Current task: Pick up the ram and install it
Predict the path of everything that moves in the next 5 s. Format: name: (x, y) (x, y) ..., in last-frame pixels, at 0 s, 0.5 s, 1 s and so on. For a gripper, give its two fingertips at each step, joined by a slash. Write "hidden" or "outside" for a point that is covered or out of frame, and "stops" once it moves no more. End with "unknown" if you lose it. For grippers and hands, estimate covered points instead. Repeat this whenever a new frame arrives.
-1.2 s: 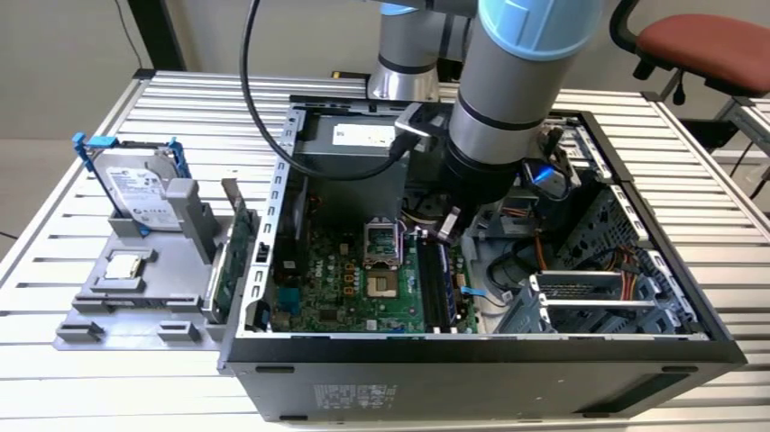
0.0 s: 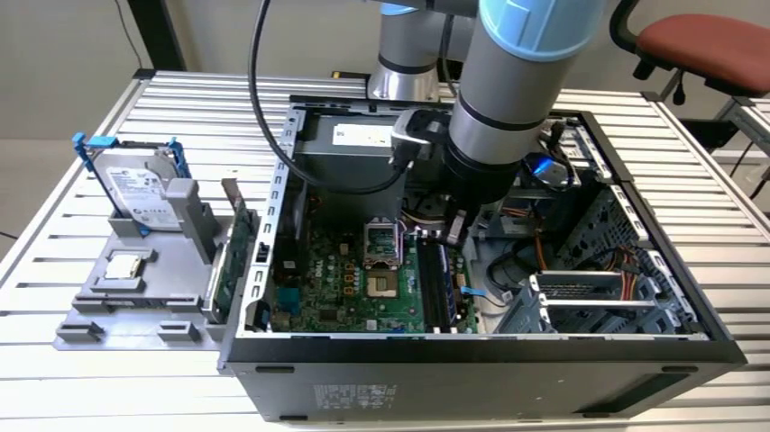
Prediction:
gripper: (449, 241)/(449, 241) (449, 241)/(449, 241) (449, 243)/(449, 243) (449, 244)/(449, 244) (448, 245)/(448, 245) (449, 249)/(449, 249) (449, 254)/(449, 254) (450, 262)/(450, 262) (450, 263)/(450, 263) (448, 267)/(448, 267) (447, 270)/(447, 270)

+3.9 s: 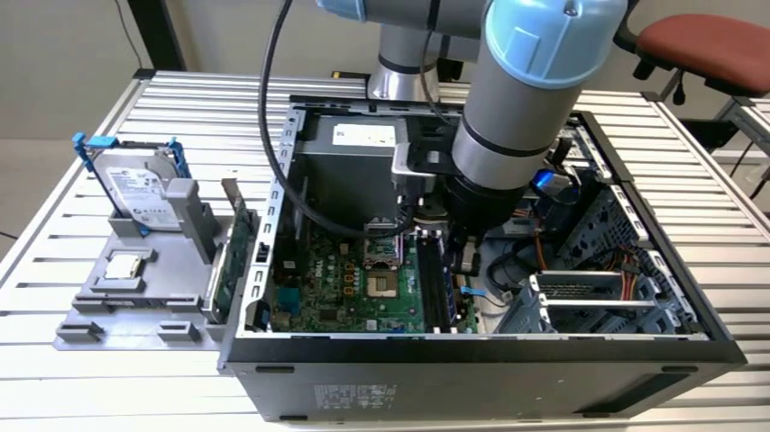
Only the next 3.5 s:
gripper: (450, 263)/(450, 263) (449, 266)/(449, 266) (447, 270)/(447, 270) (448, 269)/(448, 269) (451, 259)/(451, 259) (455, 249)/(455, 249) (459, 238)/(459, 238) (463, 227)/(463, 227)

